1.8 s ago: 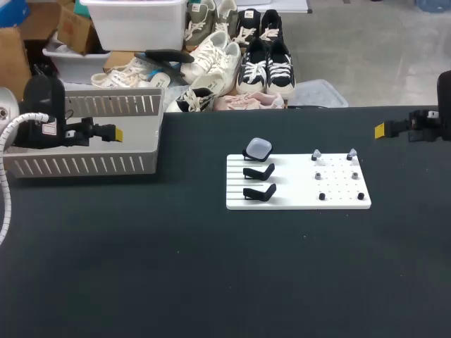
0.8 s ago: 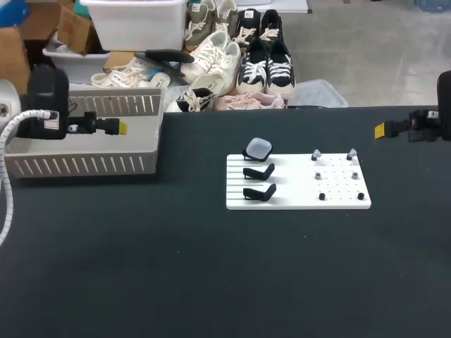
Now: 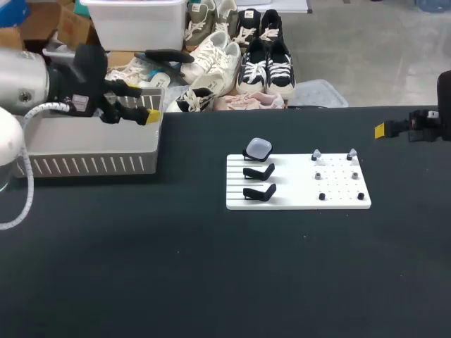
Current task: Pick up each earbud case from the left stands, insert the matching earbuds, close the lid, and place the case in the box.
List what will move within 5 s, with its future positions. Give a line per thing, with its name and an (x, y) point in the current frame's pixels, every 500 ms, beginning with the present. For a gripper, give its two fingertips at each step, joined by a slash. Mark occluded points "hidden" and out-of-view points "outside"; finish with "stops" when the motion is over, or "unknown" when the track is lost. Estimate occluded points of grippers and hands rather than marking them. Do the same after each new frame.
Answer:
lavender earbud case: (259, 149) (259, 149) (259, 149) (259, 149) (259, 149) (259, 149) (259, 149) (259, 149) (259, 149) (259, 149) (248, 131)
robot's left gripper: (140, 93)/(158, 115) (181, 98)/(188, 127) (210, 116)/(211, 143) (229, 130)/(229, 153) (239, 131)/(239, 154) (245, 138)/(244, 157) (249, 143)/(248, 156) (253, 143)/(252, 155) (255, 144)/(255, 157) (257, 147)/(257, 154) (247, 132)/(247, 139)

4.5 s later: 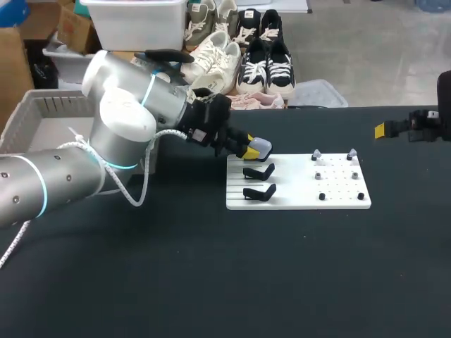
lavender earbud case: (259, 149) (248, 131) (250, 133) (251, 134) (250, 134) (256, 143) (265, 144) (271, 145) (273, 147) (274, 150) (275, 151)
robot's left gripper: (257, 147)/(257, 154) (247, 132)/(247, 139) (246, 122)/(244, 130) (251, 132)/(250, 141) (249, 133)/(249, 142) (253, 140)/(254, 150) (263, 142)/(264, 152) (269, 143)/(269, 153) (273, 145)/(273, 154) (274, 148)/(274, 157) (275, 151)/(274, 160)
robot's right gripper: (378, 134)/(409, 136) (378, 134)/(409, 136) (378, 134)/(409, 136) (378, 134)/(409, 136) (378, 134)/(409, 136) (378, 134)/(409, 136) (375, 136)/(406, 138) (352, 140)/(381, 131) (323, 155)/(350, 138) (302, 159)/(331, 140) (292, 159)/(321, 140)

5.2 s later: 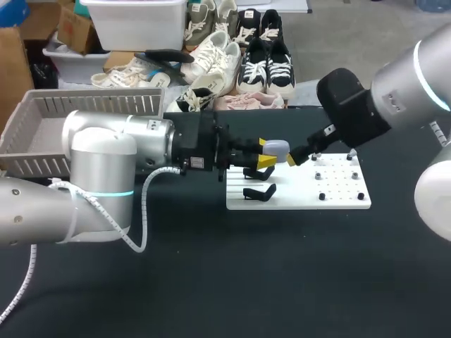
robot's right gripper: (290, 160)/(319, 141) (283, 159)/(312, 140) (281, 158)/(311, 140) (281, 155)/(311, 137) (280, 148)/(311, 131) (300, 131)/(331, 109) (341, 143)/(376, 119) (343, 151)/(378, 129) (342, 149)/(367, 136) (347, 155)/(366, 146) (348, 156)/(363, 149)

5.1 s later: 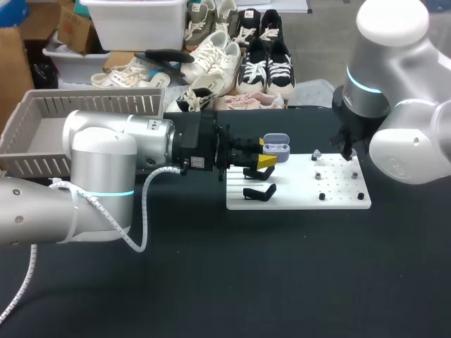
lavender earbud: (352, 153) (352, 153) (352, 153) (355, 151) (358, 149) (360, 146) (353, 139) (330, 145) (323, 146) (318, 146) hidden
robot's right gripper: (348, 156)/(364, 149) (348, 156)/(361, 150) (349, 156)/(362, 151) (352, 156)/(358, 154) (354, 153)/(359, 151) (359, 148)/(365, 145) (349, 140)/(356, 137) (327, 147)/(334, 143) (322, 148)/(329, 144) (303, 145)/(311, 143) (298, 141)/(306, 139)

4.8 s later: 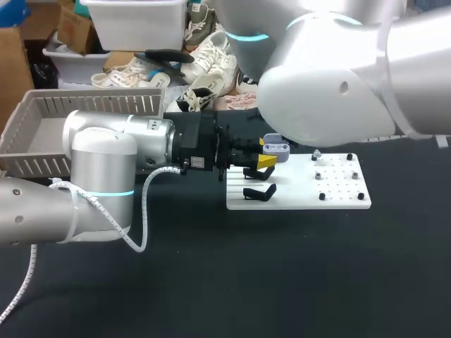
lavender earbud: hidden (301, 137) (292, 134) (291, 132) (287, 133) (283, 134) (282, 137) (281, 140) (279, 141) (280, 142) (281, 144)
robot's right gripper: (300, 143)/(308, 141) (299, 139)/(307, 138) (290, 136)/(297, 136) (290, 132)/(297, 133) (289, 135)/(295, 137) (281, 134)/(288, 136) (282, 137)/(288, 139) (281, 141)/(288, 143) (279, 142)/(286, 143) (281, 143)/(287, 144) (281, 145)/(288, 147)

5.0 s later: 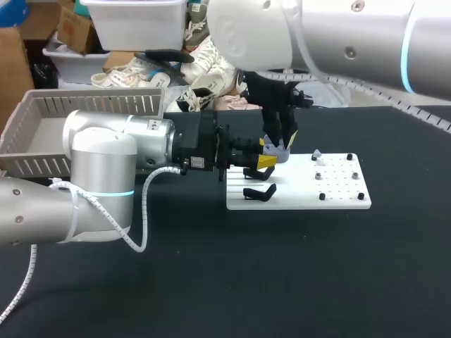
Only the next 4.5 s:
robot's right gripper: (281, 145)/(288, 147) (279, 146)/(287, 148) (279, 133)/(295, 137) (297, 106)/(332, 114) (312, 105)/(348, 115) (315, 123)/(345, 131) (317, 136)/(336, 144) (319, 140)/(336, 150) (315, 149)/(335, 158) (310, 150)/(327, 157)

